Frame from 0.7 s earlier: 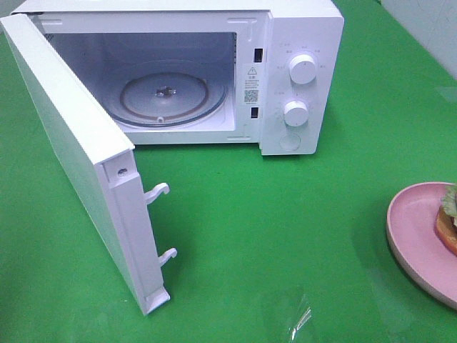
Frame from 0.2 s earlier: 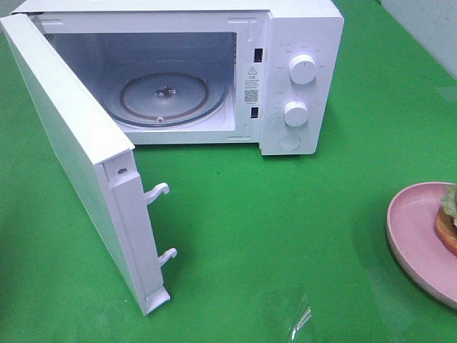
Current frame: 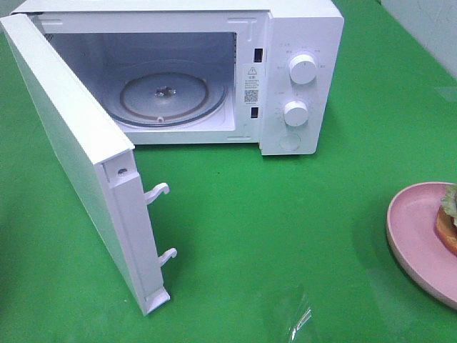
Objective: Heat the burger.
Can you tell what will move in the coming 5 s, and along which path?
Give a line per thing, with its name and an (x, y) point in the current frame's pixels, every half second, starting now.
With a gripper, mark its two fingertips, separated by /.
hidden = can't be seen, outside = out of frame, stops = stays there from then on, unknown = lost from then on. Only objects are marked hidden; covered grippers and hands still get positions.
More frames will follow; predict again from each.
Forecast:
white microwave door: (84, 154) (84, 154) (84, 154) (113, 132) (142, 104) (146, 92) (147, 88) stops
black robot gripper: outside outside outside (63, 107)/(73, 136) (125, 93)/(141, 119) (185, 86)/(207, 110) (226, 82)/(250, 104) (223, 103)/(256, 125) (177, 171)/(233, 198) (146, 217)/(217, 247) outside

